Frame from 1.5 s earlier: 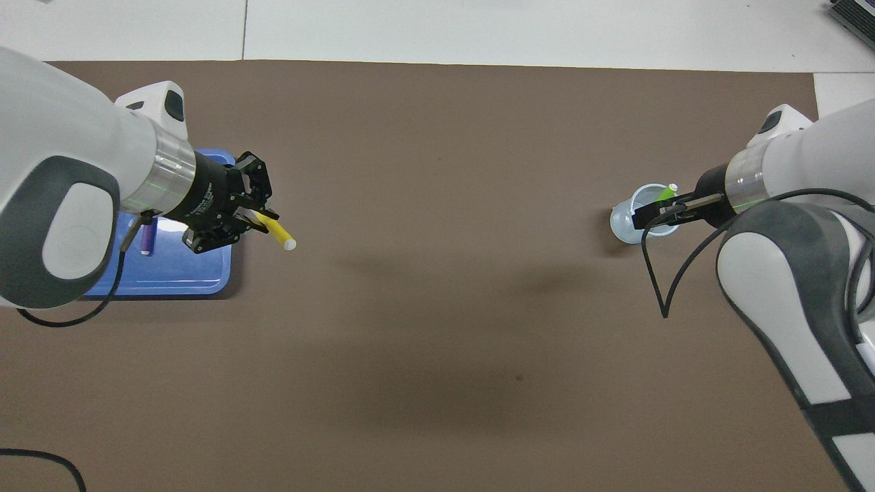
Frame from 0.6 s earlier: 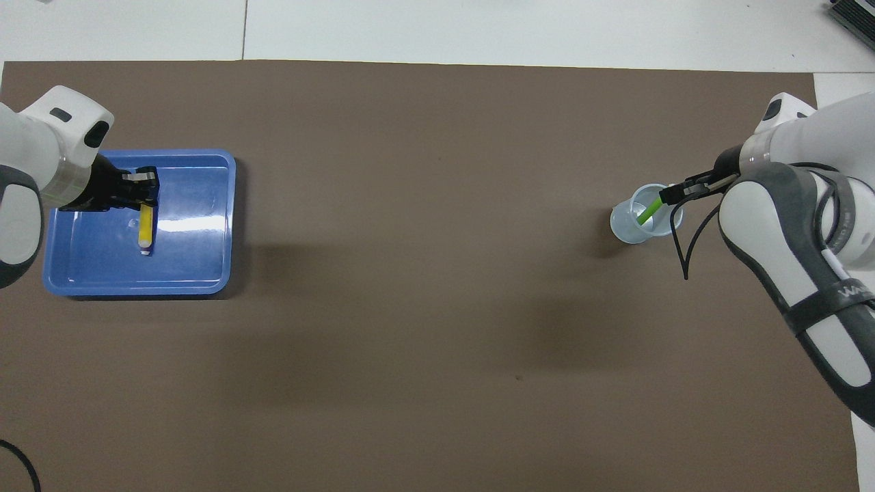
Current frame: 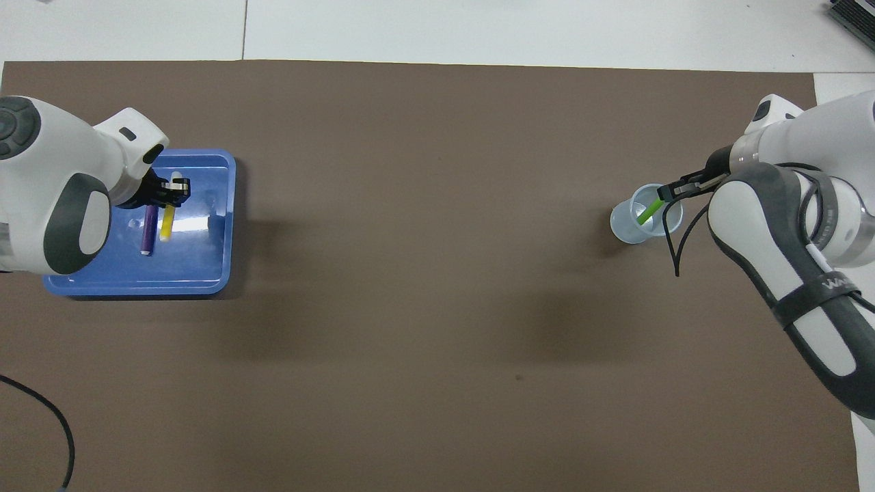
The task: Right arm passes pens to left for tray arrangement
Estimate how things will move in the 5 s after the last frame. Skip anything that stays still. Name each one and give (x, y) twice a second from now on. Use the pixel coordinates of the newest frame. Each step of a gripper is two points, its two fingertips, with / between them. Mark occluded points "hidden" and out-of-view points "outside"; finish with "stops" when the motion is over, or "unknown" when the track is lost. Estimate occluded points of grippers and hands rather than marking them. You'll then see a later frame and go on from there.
yellow pen: (170, 206) (181, 215) (193, 223) (193, 225) (194, 226) (194, 227) hidden hidden hidden (194, 227) (194, 227)
green pen: (649, 210) (651, 212) (652, 213) (657, 212) (665, 211) (696, 210) (676, 213) (585, 223) (520, 231) (518, 230) (513, 224)
robot's left gripper: (173, 199)/(163, 200) (193, 213)/(184, 213) (196, 215)/(187, 215) (204, 219)/(182, 220) (188, 214)/(171, 215) (225, 208)/(219, 210) (354, 233)/(353, 234) (418, 214)/(404, 237) (443, 182)/(446, 237) (472, 185)/(496, 242) (490, 194)/(515, 249)
robot's right gripper: (682, 187)/(660, 194) (675, 189)/(663, 193) (671, 187)/(662, 191) (670, 188)/(661, 191) (682, 181)/(673, 185) (723, 179)/(712, 183) (706, 185)/(696, 185) (622, 198)/(612, 193) (553, 211)/(543, 205) (553, 214)/(543, 207) (535, 214)/(527, 206)

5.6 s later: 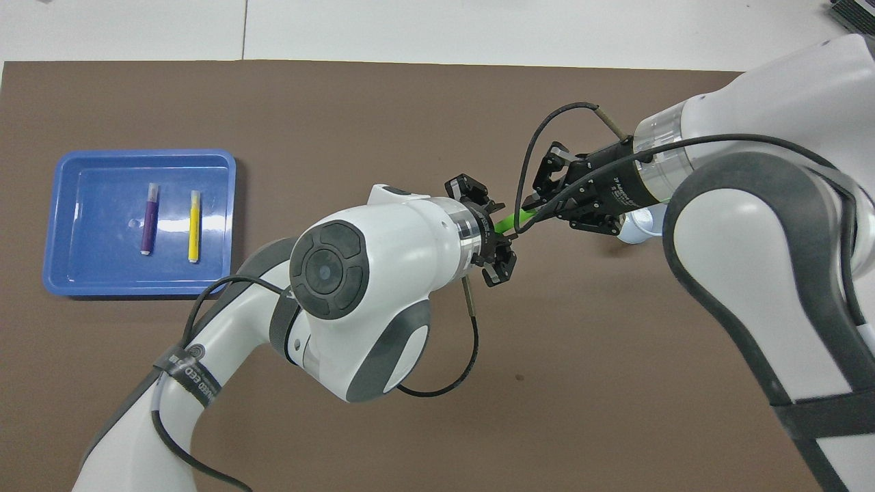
green pen: (511, 221) (510, 220) (508, 219) (477, 227) (384, 220) (278, 208) (181, 198) (113, 188) (90, 195) (98, 217) (101, 222)
robot's left gripper: (499, 205)/(511, 233) (502, 211)/(508, 226) (501, 212)/(505, 223) (484, 220)/(486, 231) (404, 215)/(401, 226) (291, 203)/(284, 212) (187, 200)/(177, 204) (109, 195)/(98, 195) (90, 199)/(79, 198) (101, 227)/(91, 227) (108, 227)/(83, 226)
robot's right gripper: (535, 214)/(527, 206) (535, 213)/(527, 204) (536, 215)/(525, 203) (582, 219)/(537, 184) (719, 193)/(659, 187) (790, 214)/(724, 209) (791, 220)/(723, 217) (797, 224)/(729, 220) (812, 225)/(744, 219) stops

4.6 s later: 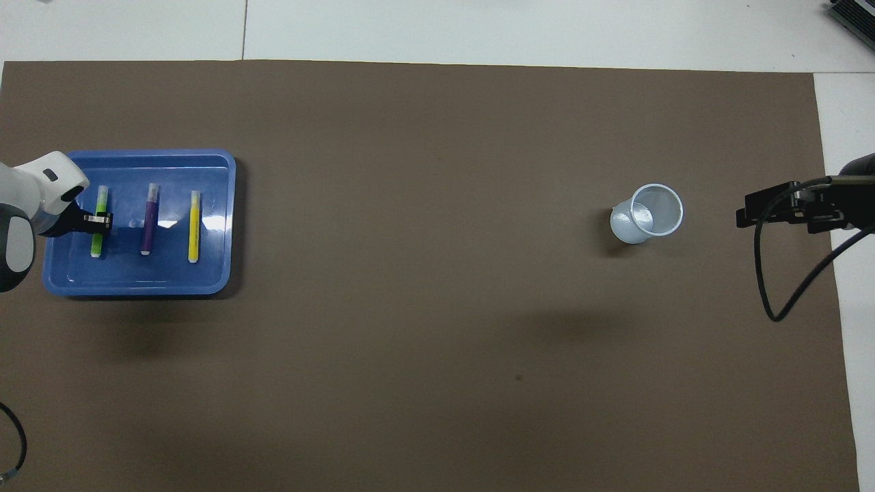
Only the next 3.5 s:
robot's left gripper: (101, 227)/(91, 227) (112, 226)/(79, 225) (106, 186)/(50, 186) (106, 188)/(41, 184) (109, 215)/(33, 207) (127, 226)/(48, 216) (133, 207)/(56, 198) (141, 206)/(67, 199)

